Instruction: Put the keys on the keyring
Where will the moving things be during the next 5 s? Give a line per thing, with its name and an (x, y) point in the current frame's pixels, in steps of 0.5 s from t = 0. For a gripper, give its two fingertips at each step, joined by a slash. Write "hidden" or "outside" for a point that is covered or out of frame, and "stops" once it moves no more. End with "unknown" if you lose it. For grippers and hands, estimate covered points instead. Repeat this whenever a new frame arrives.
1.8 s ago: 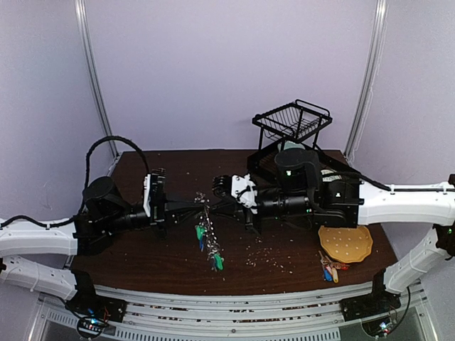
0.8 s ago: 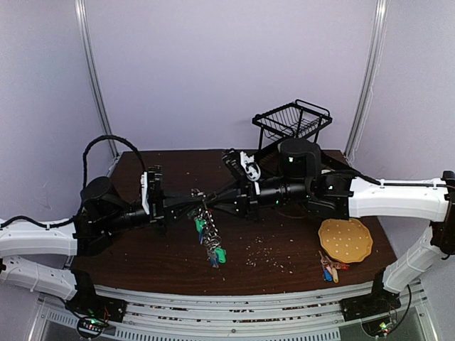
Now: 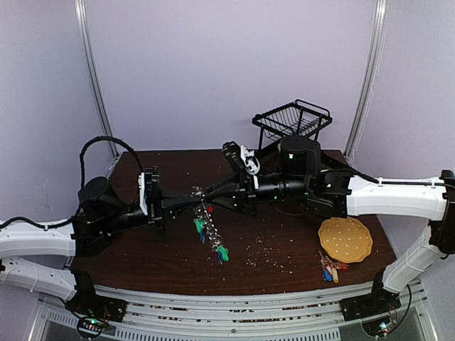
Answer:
left gripper: (201, 199)/(201, 201) (201, 199)/(201, 201) (200, 190)/(200, 200) (203, 192)/(204, 202) (208, 198)/(209, 204) (211, 202)/(211, 206) (209, 204)/(209, 207) stops
right gripper: (203, 196)/(204, 200) (202, 197)/(202, 200) (211, 198)/(211, 202) (213, 200)/(214, 203) (212, 200)/(213, 204) (212, 201)/(213, 205) (213, 199)/(213, 207) (218, 198)/(218, 209) (216, 198)/(217, 208) (215, 202)/(217, 209) (214, 204)/(215, 207)

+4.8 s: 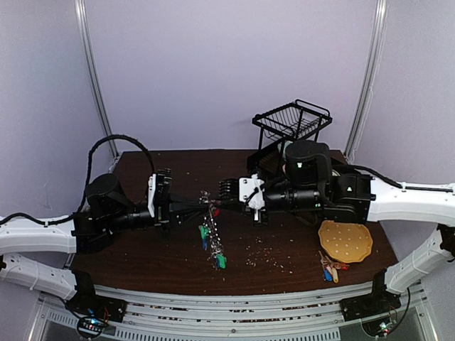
large metal keyring with tagged keys: (212, 227) (211, 228) (209, 227) (205, 220) (206, 224) (213, 222) (220, 220) (214, 228) (217, 223) (218, 224) (212, 226)
key with red tag: (215, 212) (215, 213) (210, 212) (211, 207) (207, 207) (215, 208) (222, 209) (225, 211) (223, 211) (222, 210) (214, 209)
left gripper: (209, 205)/(209, 207) (209, 205)/(209, 207) (206, 205)/(206, 207) (202, 199)/(202, 201) (200, 197)/(201, 200) (201, 193)/(202, 199) (201, 188)/(203, 198) (208, 198)/(208, 210) (213, 200)/(213, 207) (214, 202)/(214, 205) (209, 203)/(209, 206)
right gripper: (215, 204)/(215, 207) (214, 205)/(215, 207) (209, 206)/(210, 209) (218, 196)/(217, 209) (202, 196)/(203, 200) (207, 196)/(208, 200) (212, 197)/(213, 200) (213, 200)/(214, 203) (213, 200)/(213, 204) (213, 200)/(213, 203) (219, 191)/(218, 205)

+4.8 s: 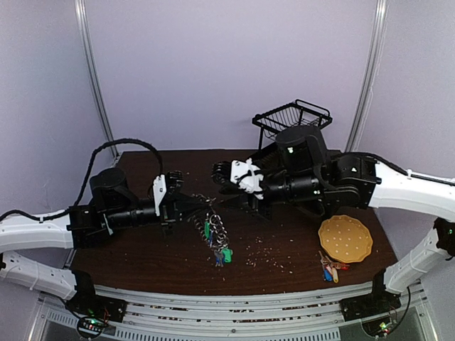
left gripper: (210, 203)/(210, 206) (208, 203)/(208, 205) (207, 206)/(207, 208) (205, 205)/(205, 208) (204, 200)/(204, 203) (202, 197)/(202, 200) (202, 196)/(202, 199) (202, 198)/(202, 201) (203, 200)/(203, 202) (203, 192)/(206, 201) (209, 191)/(211, 202)
right gripper: (219, 190)/(218, 204) (218, 193)/(218, 207) (214, 202)/(215, 211) (210, 209)/(213, 216) (221, 195)/(222, 210) (216, 190)/(217, 201) (205, 193)/(206, 197) (203, 196)/(204, 200) (204, 198)/(205, 202) (211, 201)/(212, 204) (216, 195)/(216, 198)

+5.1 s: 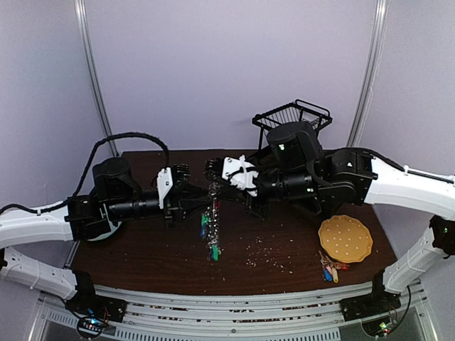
large metal keyring with tagged keys: (213, 220) (219, 220) (212, 228) (211, 228) (207, 226) (202, 226) (200, 224) (187, 226) (180, 232) (198, 235) (202, 233)
key with red tag: (218, 205) (220, 207) (216, 209) (217, 208) (215, 210) (213, 212) (212, 217) hidden hidden hidden hidden
left gripper: (210, 191)/(211, 202) (215, 200)/(215, 204) (212, 206)/(212, 209) (211, 208)/(211, 211) (206, 207)/(206, 209) (205, 204)/(205, 207) (207, 201)/(207, 203) (182, 214)/(184, 214) (167, 231)/(172, 230) (194, 233)/(199, 233) (177, 168)/(169, 184)
right gripper: (216, 194)/(217, 198) (215, 197)/(216, 201) (221, 191)/(220, 205) (217, 199)/(217, 212) (213, 207)/(215, 215) (212, 211)/(215, 221) (223, 191)/(224, 207) (237, 182)/(233, 199) (248, 180)/(240, 195) (257, 178)/(248, 191) (300, 171)/(305, 189)

